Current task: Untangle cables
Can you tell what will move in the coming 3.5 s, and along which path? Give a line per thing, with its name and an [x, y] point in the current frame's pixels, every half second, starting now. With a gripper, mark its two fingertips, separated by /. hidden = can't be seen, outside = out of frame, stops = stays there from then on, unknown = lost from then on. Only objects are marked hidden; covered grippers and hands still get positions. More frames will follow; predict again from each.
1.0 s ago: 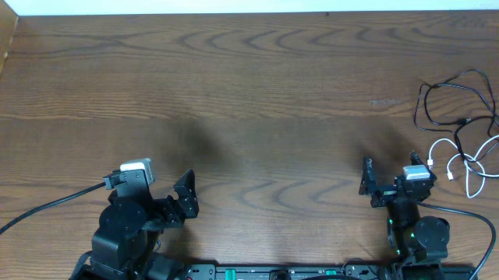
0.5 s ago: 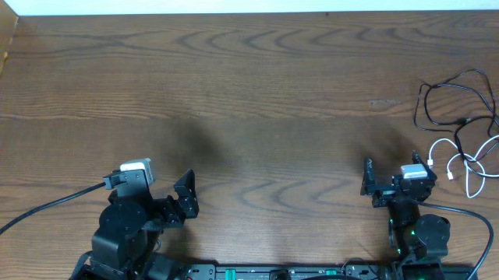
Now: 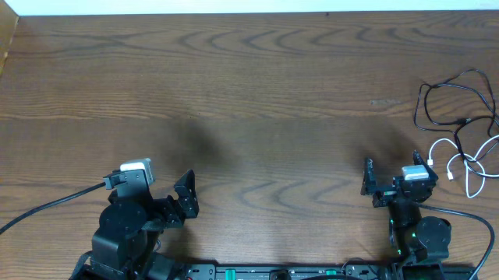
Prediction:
robot's left gripper: [148, 176]/[192, 173] [148, 176]/[192, 173] [147, 179]/[190, 175] [143, 163]/[183, 158] [145, 152]/[186, 154] [148, 158]/[189, 160] stops

